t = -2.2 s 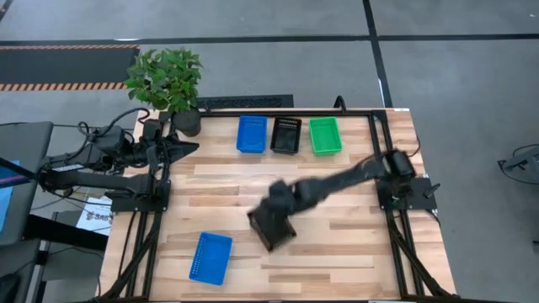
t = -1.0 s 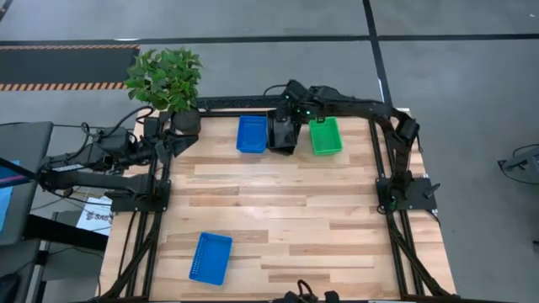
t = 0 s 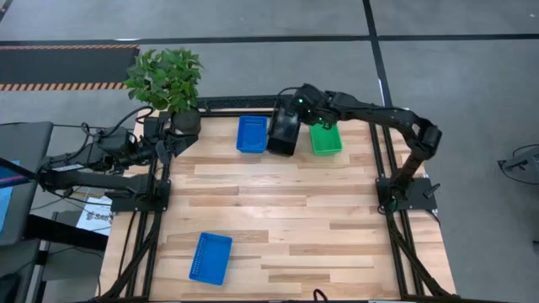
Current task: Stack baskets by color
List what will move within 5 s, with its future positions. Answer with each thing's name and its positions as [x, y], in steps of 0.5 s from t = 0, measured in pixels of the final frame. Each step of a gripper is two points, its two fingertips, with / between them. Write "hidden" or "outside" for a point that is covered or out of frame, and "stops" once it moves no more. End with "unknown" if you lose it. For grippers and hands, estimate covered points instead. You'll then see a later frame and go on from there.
black plastic basket: [285, 125] [284, 130] [285, 131] [283, 135] [281, 139] [281, 139] [282, 138] [283, 134] stops
robot's left gripper: [198, 136]/[198, 138] [198, 137]/[198, 139] [198, 137]/[198, 138] [198, 137]/[198, 138] [198, 137]/[198, 138] [198, 136]/[198, 138] [198, 136]/[198, 138] [199, 149]/[200, 150] [193, 201]/[196, 203] [182, 235]/[182, 236] [184, 263]/[184, 263]
robot's right gripper: [299, 118]/[300, 118] [297, 124]/[298, 124] [297, 126]/[299, 126] [293, 133]/[296, 134] [294, 132]/[300, 133] [279, 137]/[285, 136] [279, 162]/[283, 159] [287, 154]/[292, 151] [286, 172]/[291, 169] [291, 202]/[295, 199] [295, 218]/[299, 214]

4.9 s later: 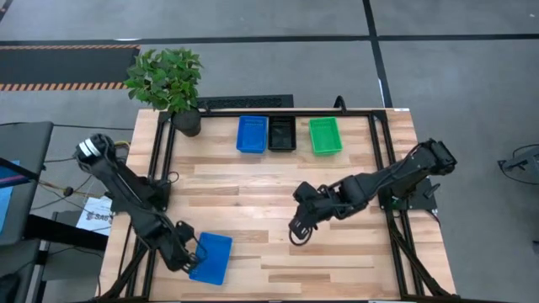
blue plastic basket: [211, 258] [238, 252] [266, 245] [282, 241] [281, 240] [279, 235] [269, 196] [259, 157] [251, 126] [254, 128] [253, 132]
robot's left gripper: [181, 261]/[181, 261] [232, 261]/[232, 261] [269, 225]/[269, 225] [267, 232]/[267, 232] [265, 237]/[265, 237] [247, 198]/[247, 198] [194, 152]/[194, 152] [187, 148]/[187, 148] stops
robot's right gripper: [294, 217]/[298, 212] [301, 223]/[305, 219] [296, 228]/[305, 222] [298, 244]/[308, 240] [290, 245]/[298, 243] [290, 227]/[290, 227] [265, 160]/[265, 160] [262, 121]/[262, 121] [263, 121]/[263, 121] stops

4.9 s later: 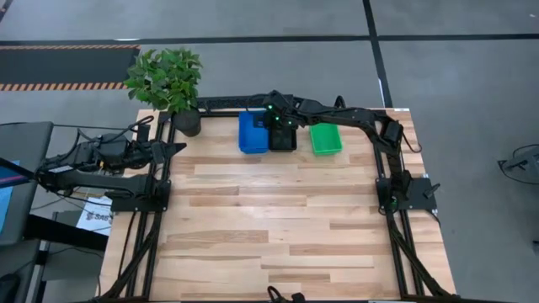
robot's left gripper: [186, 145]/[186, 145] [187, 146]/[187, 146] [188, 150]/[188, 150] [189, 144]/[189, 144] [194, 153]/[194, 153] [200, 167]/[200, 167] [201, 164]/[201, 164] [209, 171]/[209, 171] stops
robot's right gripper: [263, 124]/[267, 124] [256, 111]/[261, 110] [310, 102]/[314, 97] [317, 130]/[319, 125] [346, 157]/[344, 151] [345, 170]/[343, 164] [338, 174]/[337, 168] stops

